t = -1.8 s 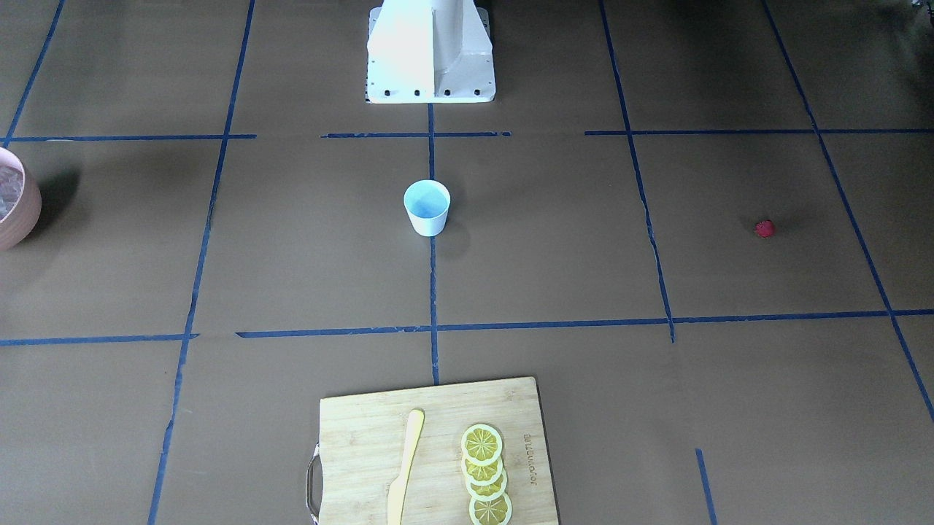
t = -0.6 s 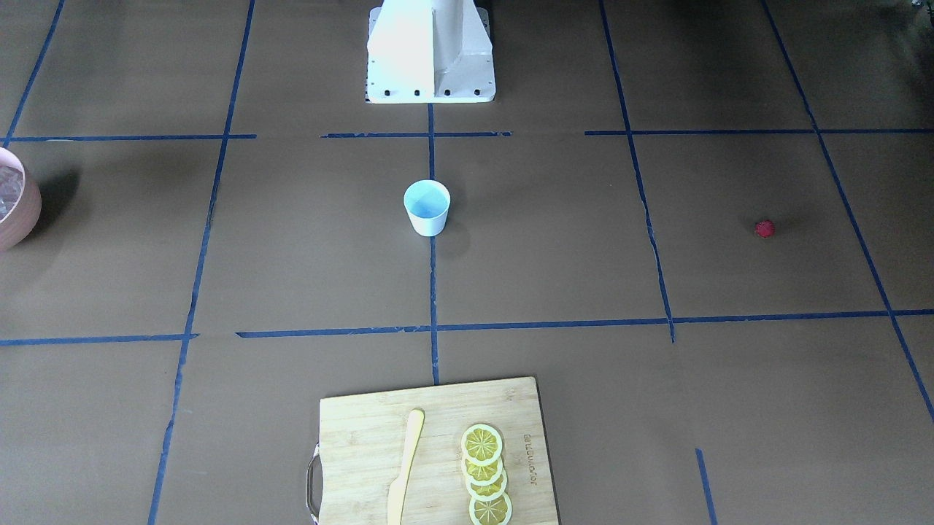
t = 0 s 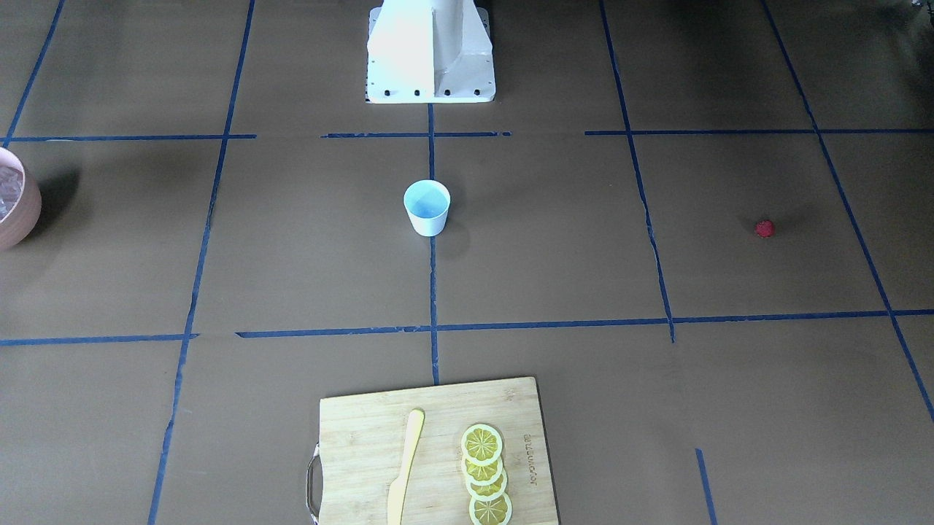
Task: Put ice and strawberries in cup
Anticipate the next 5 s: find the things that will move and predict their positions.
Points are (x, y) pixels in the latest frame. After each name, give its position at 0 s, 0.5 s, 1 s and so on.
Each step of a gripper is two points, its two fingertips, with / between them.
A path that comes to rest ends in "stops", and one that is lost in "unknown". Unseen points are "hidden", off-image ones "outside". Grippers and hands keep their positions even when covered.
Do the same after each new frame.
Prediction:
clear ice cube: hidden hidden hidden (124, 210) (326, 179) (397, 182) (425, 184) (427, 187) hidden hidden hidden
robot's right gripper: outside outside (4, 216)/outside (199, 204)/(182, 208) (348, 178)/(333, 181) (423, 185)/(408, 187) (436, 186)/(421, 188) (435, 188)/(421, 190) (442, 186)/(417, 189) (446, 182)/(411, 187) (377, 190)/(318, 198)

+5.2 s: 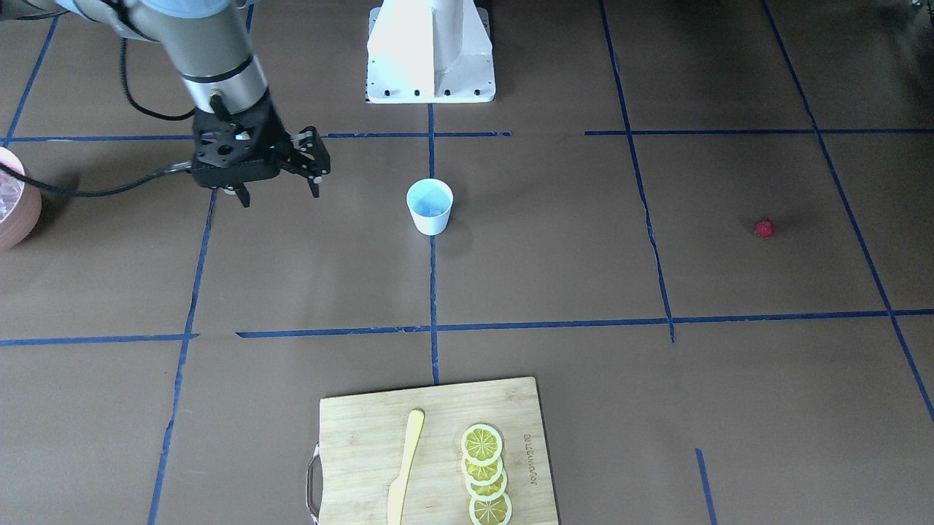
robot's right gripper: (318, 196)/(255, 204) (153, 202)/(83, 213) (15, 177)/outside outside outside outside outside outside outside stops

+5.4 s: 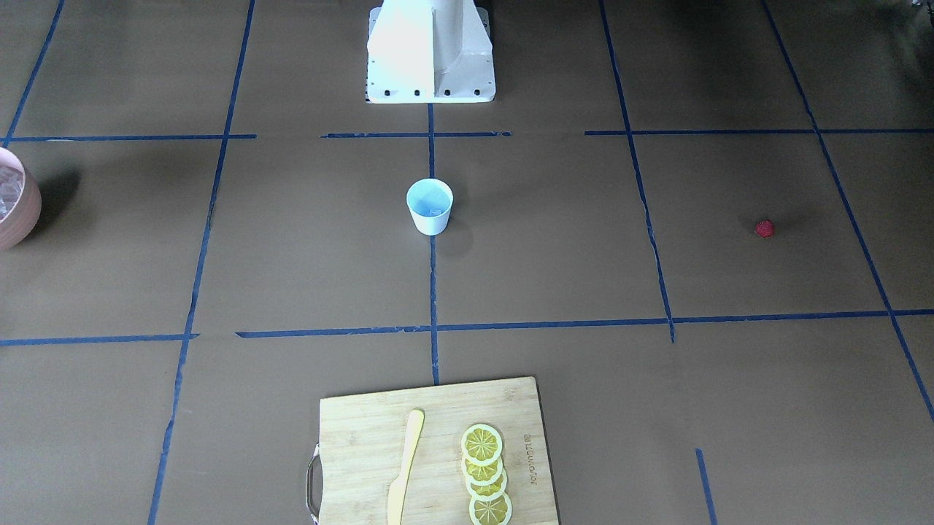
clear ice cube: hidden hidden hidden hidden hidden hidden hidden hidden (410, 205) (418, 200) (426, 195)
robot's right gripper: outside outside outside outside outside outside (181, 206)/(164, 210) (360, 202)/(345, 202) (427, 202)/(414, 203) (436, 190)/(423, 191) (439, 189)/(425, 189)

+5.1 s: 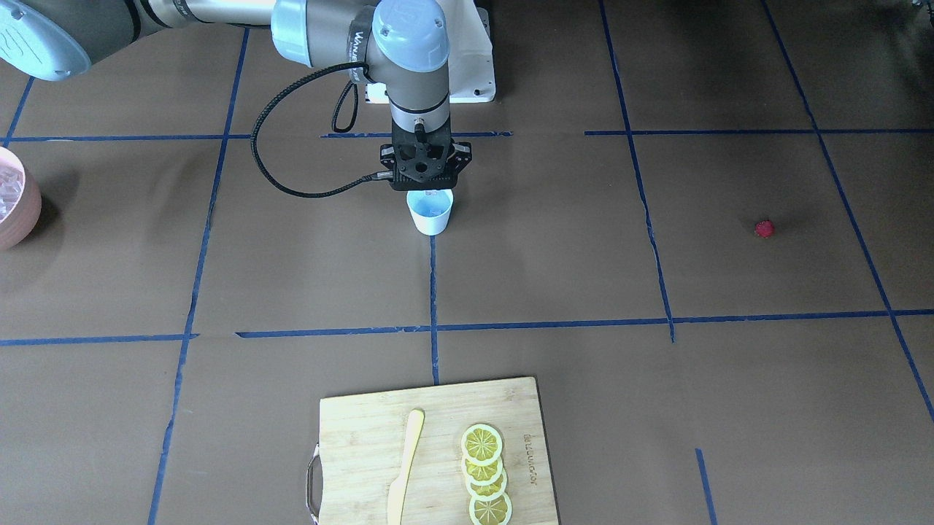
robot's right gripper: (440, 189)/(424, 189) (450, 187)/(411, 189) (445, 187)/(398, 189) (338, 180)/(276, 184) (154, 171)/(85, 181) (12, 158)/outside outside outside (2, 187)/outside (5, 185)/outside (3, 185)/outside

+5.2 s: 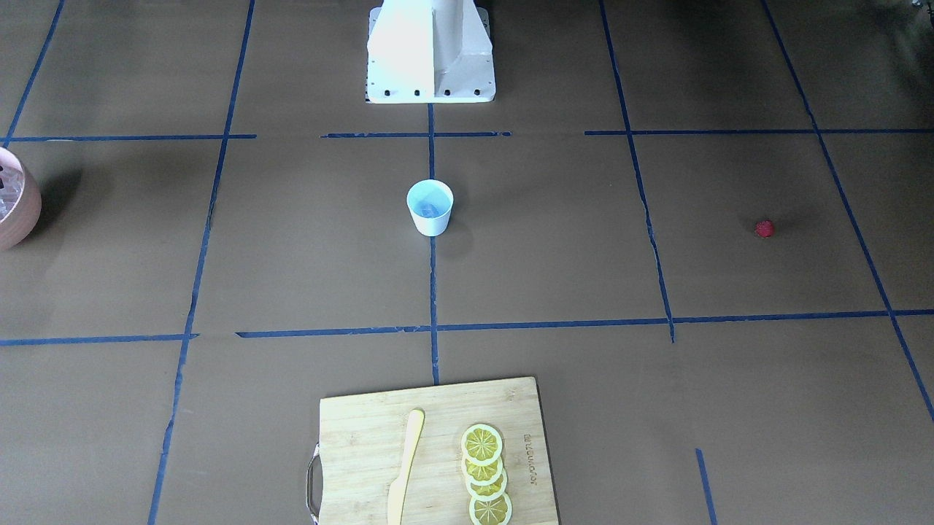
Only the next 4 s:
clear ice cube: hidden hidden hidden hidden hidden (3, 187) (166, 194) (325, 195) (389, 184)
robot's right gripper: (3, 185)/outside (1, 186)/outside outside outside outside (25, 183)/(9, 188) (208, 197)/(193, 200) (364, 192)/(350, 194) (420, 183)/(407, 184)

